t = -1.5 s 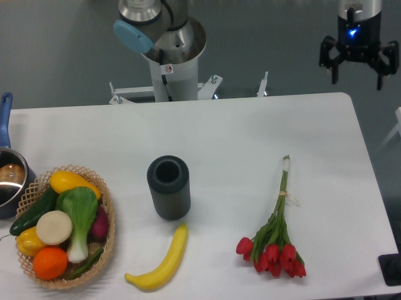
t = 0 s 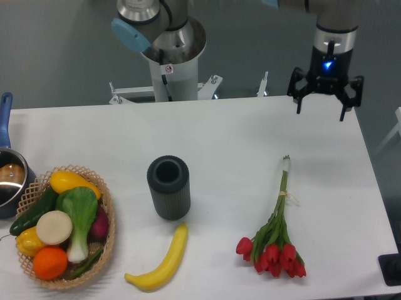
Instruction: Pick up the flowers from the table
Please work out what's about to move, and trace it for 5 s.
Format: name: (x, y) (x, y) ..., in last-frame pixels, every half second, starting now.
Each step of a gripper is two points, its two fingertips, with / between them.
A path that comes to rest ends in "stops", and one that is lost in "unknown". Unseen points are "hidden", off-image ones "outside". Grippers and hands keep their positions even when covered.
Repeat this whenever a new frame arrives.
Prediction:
bunch of red tulips: (276, 226) (276, 226) (276, 226) (276, 226) (276, 226) (276, 226) (276, 226) (276, 226) (278, 226) (283, 229) (290, 233)
gripper: (340, 117)/(301, 111) (321, 148)/(283, 141) (305, 176)/(269, 167) (306, 191)/(272, 181) (298, 198)/(265, 188) (300, 205)/(268, 194) (298, 211)/(267, 201) (293, 214)/(271, 207) (287, 212)/(276, 209) (293, 213)/(283, 211) (300, 216)/(288, 213)

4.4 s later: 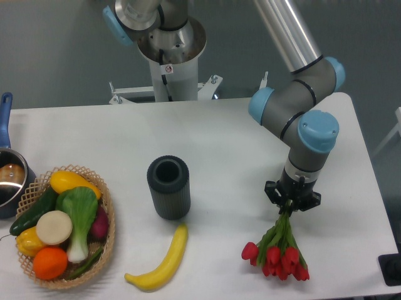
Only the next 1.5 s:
bunch of red tulips: (281, 227) (289, 234) (293, 232) (294, 232)
gripper: (290, 213)/(280, 210) (301, 216)/(290, 214) (301, 214)/(290, 211) (306, 218)/(293, 214)

